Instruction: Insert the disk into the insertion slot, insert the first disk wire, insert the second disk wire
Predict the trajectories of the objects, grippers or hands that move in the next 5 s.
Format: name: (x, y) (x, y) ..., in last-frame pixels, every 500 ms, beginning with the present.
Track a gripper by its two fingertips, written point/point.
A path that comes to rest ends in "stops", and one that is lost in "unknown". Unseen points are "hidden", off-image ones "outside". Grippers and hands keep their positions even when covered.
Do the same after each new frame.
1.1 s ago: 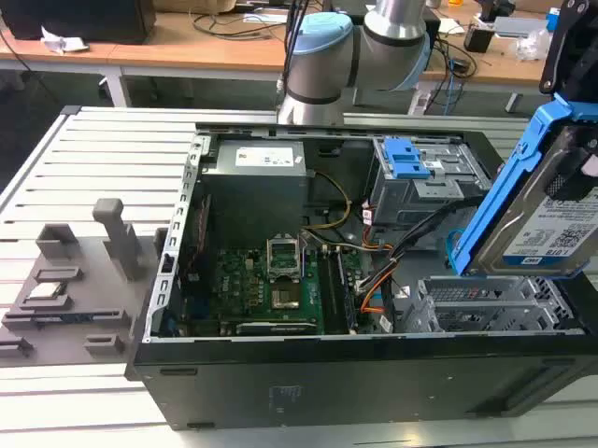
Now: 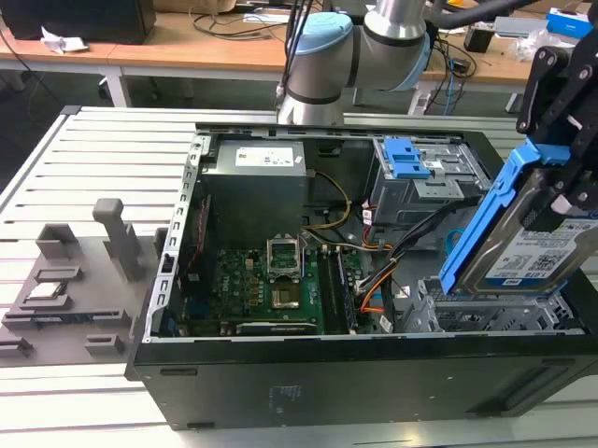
hard disk in blue caddy: (524, 227) (520, 230) (516, 234) (511, 238) (507, 241) (503, 246) (500, 251) (497, 256) (490, 269) (482, 283) (474, 298)
black two-finger gripper: (540, 229)/(534, 217) (534, 232)/(529, 220) (527, 235)/(523, 224) (521, 239)/(517, 227) (515, 242)/(511, 231) (510, 246)/(506, 235) (506, 251)/(502, 240) (502, 256)/(498, 245) (500, 259)/(492, 243) (498, 263)/(487, 241) (496, 266)/(481, 239)

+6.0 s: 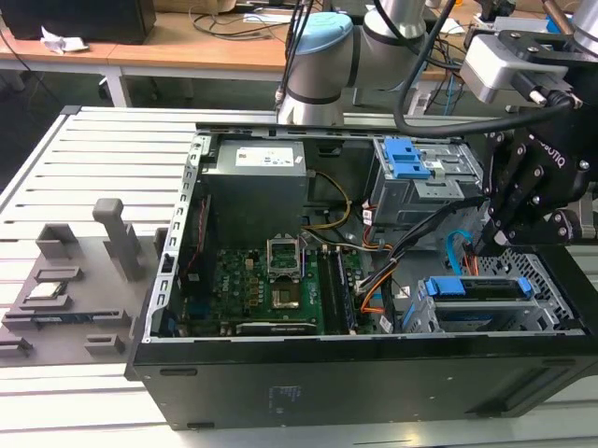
black two-finger gripper: (488, 255)/(484, 246) (495, 254)/(492, 246) (505, 250)/(501, 242) (512, 243)/(509, 236) (504, 240)/(501, 233) (499, 240)/(495, 233) (495, 241)/(491, 234) (496, 244)/(489, 233) (497, 247)/(488, 231) (497, 249)/(487, 232) (495, 250)/(488, 237)

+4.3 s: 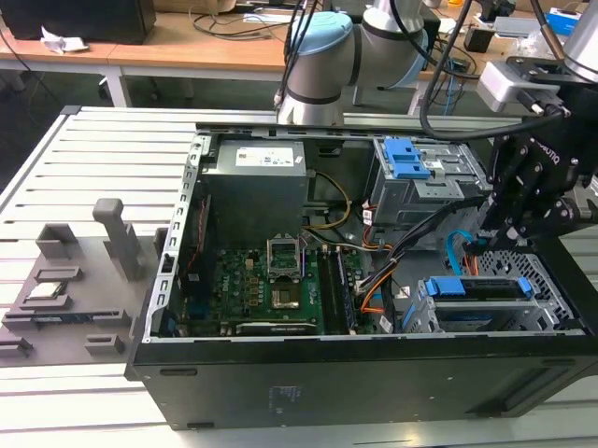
black two-finger gripper: (498, 249)/(487, 231) (496, 250)/(487, 235) (494, 250)/(488, 240) (491, 251)/(489, 245) (493, 256)/(491, 250) (496, 265)/(494, 259) (500, 276)/(497, 270) (500, 279)/(498, 272) (501, 282)/(498, 275) (502, 284)/(499, 278) (505, 279)/(502, 272)

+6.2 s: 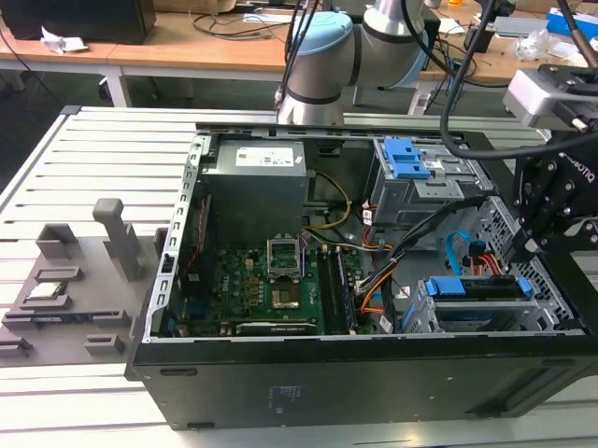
black two-finger gripper: (516, 261)/(512, 254) (518, 261)/(514, 253) (521, 263)/(513, 251) (515, 259)/(505, 244) (507, 256)/(496, 238) (498, 257)/(489, 240) (489, 257)/(482, 243) (480, 258)/(475, 246) (473, 260)/(470, 250) (475, 267)/(472, 259) (480, 276)/(477, 269)

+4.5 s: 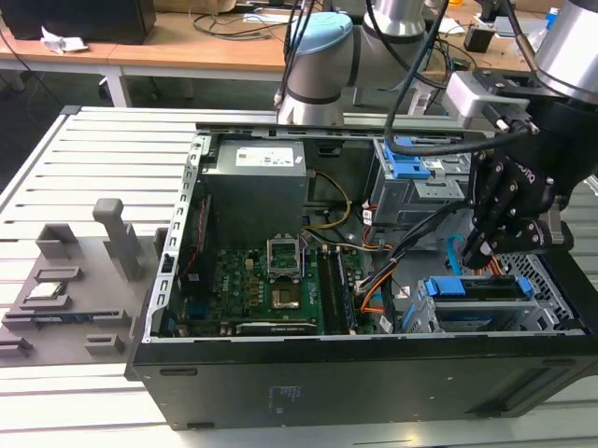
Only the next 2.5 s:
black two-finger gripper: (475, 267)/(472, 259) (480, 276)/(477, 269) (482, 281)/(479, 273) (482, 286)/(479, 278) (485, 282)/(480, 271) (489, 278)/(481, 263)

